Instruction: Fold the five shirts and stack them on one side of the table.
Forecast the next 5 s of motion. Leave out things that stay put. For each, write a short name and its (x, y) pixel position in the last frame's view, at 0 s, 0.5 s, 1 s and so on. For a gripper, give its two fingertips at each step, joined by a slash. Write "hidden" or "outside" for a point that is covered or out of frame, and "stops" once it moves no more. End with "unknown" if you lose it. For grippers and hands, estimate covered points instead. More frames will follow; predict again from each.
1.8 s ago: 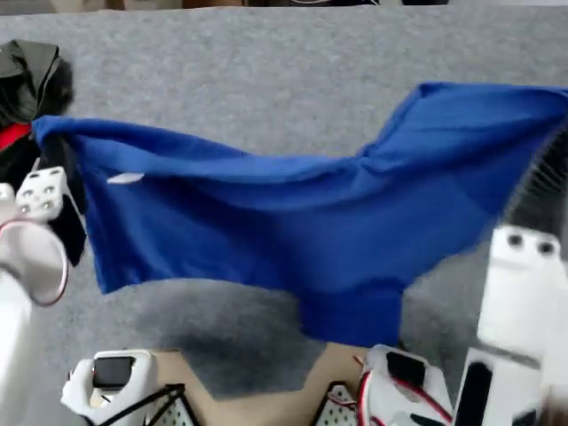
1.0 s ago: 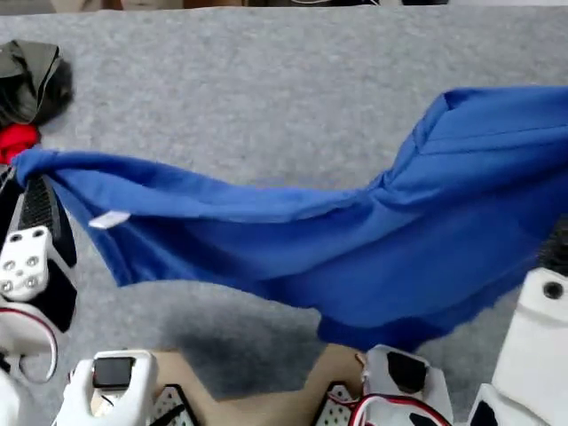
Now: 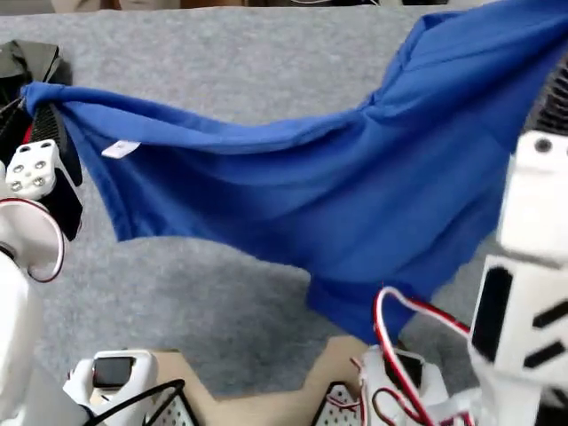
blue printed T-shirt: (333, 173) (337, 184) (341, 195) (341, 200) (323, 183) (302, 187) (302, 195) (302, 215) (302, 232) (303, 238) (305, 244)
left gripper: (26, 97)/(42, 95) (25, 114)/(41, 112) (24, 131)/(41, 129) (32, 140)/(49, 138) (81, 119)/(93, 117) (135, 114)/(142, 112) (156, 125)/(163, 124) (162, 171)/(170, 170) (165, 213)/(173, 213) (156, 239)/(164, 240) (147, 265)/(155, 266)
right gripper: outside outside outside outside outside (400, 18)/(410, 18) (396, 55)/(405, 55) (403, 115)/(413, 116) (411, 175)/(421, 177) (419, 233)/(429, 235) (428, 292)/(438, 293)

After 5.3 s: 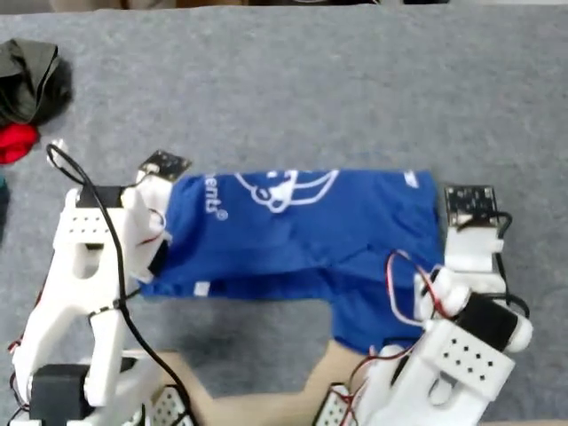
blue printed T-shirt: (305, 248) (304, 250) (302, 250) (302, 250) (300, 251) (300, 251) (300, 251) (300, 250) (299, 249) (294, 245) (294, 240)
left gripper: (142, 280)/(150, 282) (142, 280)/(150, 282) (142, 283)/(150, 284) (141, 282)/(149, 284) (140, 282)/(152, 285) (142, 256)/(165, 258) (145, 223)/(180, 224) (149, 202)/(188, 203) (154, 190)/(191, 190) (160, 184)/(180, 184) (164, 182)/(173, 182)
right gripper: (433, 327)/(443, 328) (435, 333)/(444, 331) (438, 335)/(447, 332) (438, 337)/(447, 333) (441, 330)/(459, 322) (433, 277)/(454, 272) (422, 212)/(444, 213) (413, 188)/(435, 192) (406, 191)/(426, 196) (403, 192)/(416, 196) (407, 182)/(416, 185)

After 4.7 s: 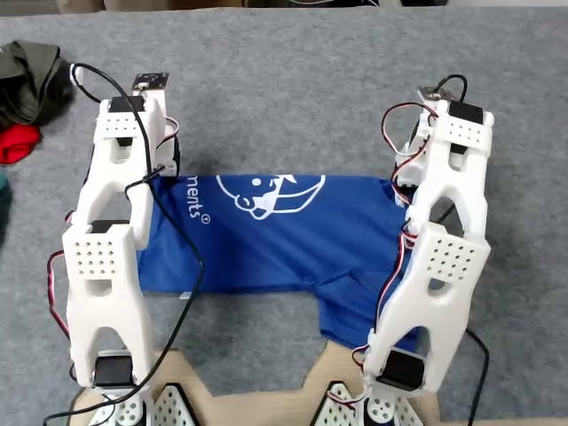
blue printed T-shirt: (291, 243) (296, 238) (296, 205) (298, 201) (295, 200) stops
left gripper: (163, 183)/(172, 183) (165, 182)/(174, 182) (170, 151)/(179, 151) (172, 152)/(183, 152) (161, 146)/(197, 145) (150, 167)/(178, 167) (143, 190)/(160, 192) (147, 195)/(164, 199) stops
right gripper: (403, 193)/(412, 195) (409, 175)/(418, 178) (415, 147)/(424, 149) (402, 147)/(418, 151) (399, 145)/(419, 149) (396, 182)/(414, 179) (388, 221)/(406, 210) (372, 234)/(390, 219) (362, 238)/(382, 223) (365, 237)/(384, 222) (374, 242)/(392, 226)

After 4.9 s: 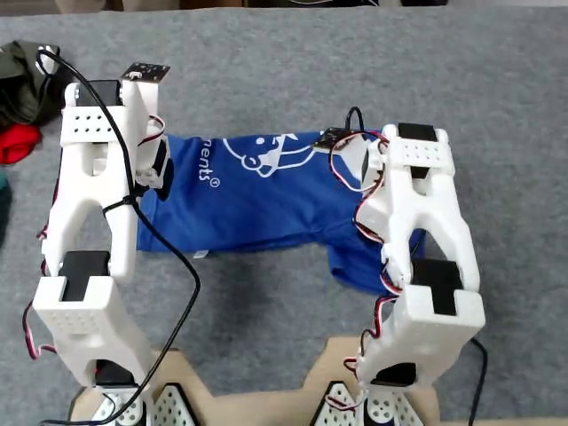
left gripper: (147, 195)/(165, 200) (147, 195)/(165, 200) (147, 195)/(175, 201) (147, 195)/(183, 201) (147, 195)/(184, 201) (147, 195)/(184, 201) (147, 195)/(184, 201) (147, 195)/(184, 201) (145, 182)/(182, 187) stops
right gripper: (375, 236)/(393, 220) (367, 268)/(386, 252) (368, 280)/(387, 264) (372, 282)/(389, 266) (372, 286)/(387, 269) (374, 288)/(386, 270) (376, 290)/(385, 271) (376, 285)/(382, 275) (382, 260)/(387, 253) (384, 221)/(389, 214) (379, 193)/(386, 184)

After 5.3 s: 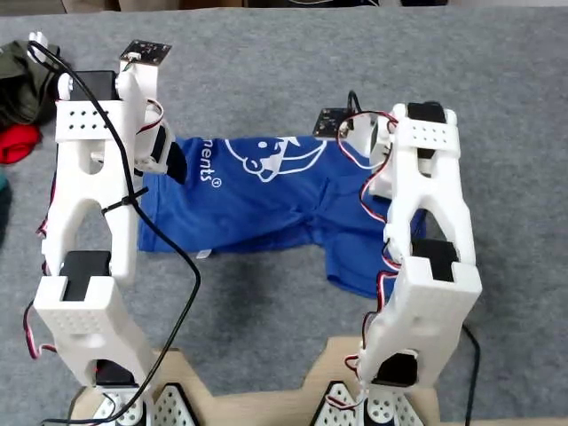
right gripper: (377, 187)/(385, 174) (382, 246)/(389, 230) (379, 289)/(386, 271) (374, 293)/(380, 281) (374, 273)/(378, 265) (373, 227)/(378, 219) (371, 199)/(376, 190) (367, 190)/(373, 180) (364, 182)/(371, 170) (366, 185)/(376, 174) (367, 189)/(382, 178)

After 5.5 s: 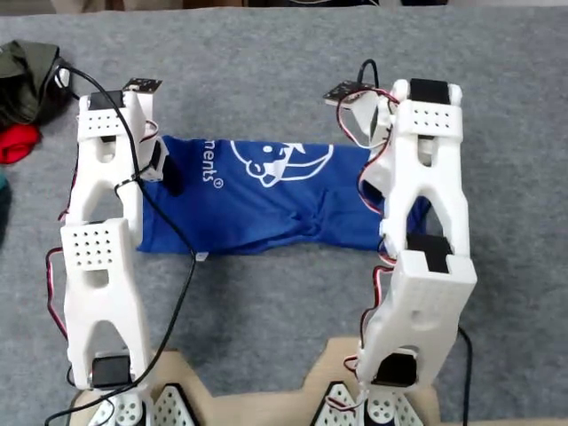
blue printed T-shirt: (283, 196) (286, 194) (293, 192) (318, 191) (342, 188) (357, 188) (365, 194) (372, 198) stops
left gripper: (146, 190)/(177, 194) (157, 182)/(176, 184) (178, 173)/(187, 174) (247, 169)/(256, 171) (311, 174)/(319, 178) (362, 185)/(370, 189) (385, 193)/(393, 198) (387, 193)/(397, 197) (317, 163)/(335, 165) (298, 169)/(317, 169) (298, 158)/(319, 157)
right gripper: (369, 193)/(387, 181) (367, 192)/(385, 180) (376, 187)/(394, 176) (439, 170)/(457, 161) (482, 174)/(501, 165) (521, 175)/(540, 166) (530, 176)/(548, 167) (529, 175)/(547, 167) (480, 170)/(500, 161) (425, 180)/(445, 170) (422, 179)/(441, 170)

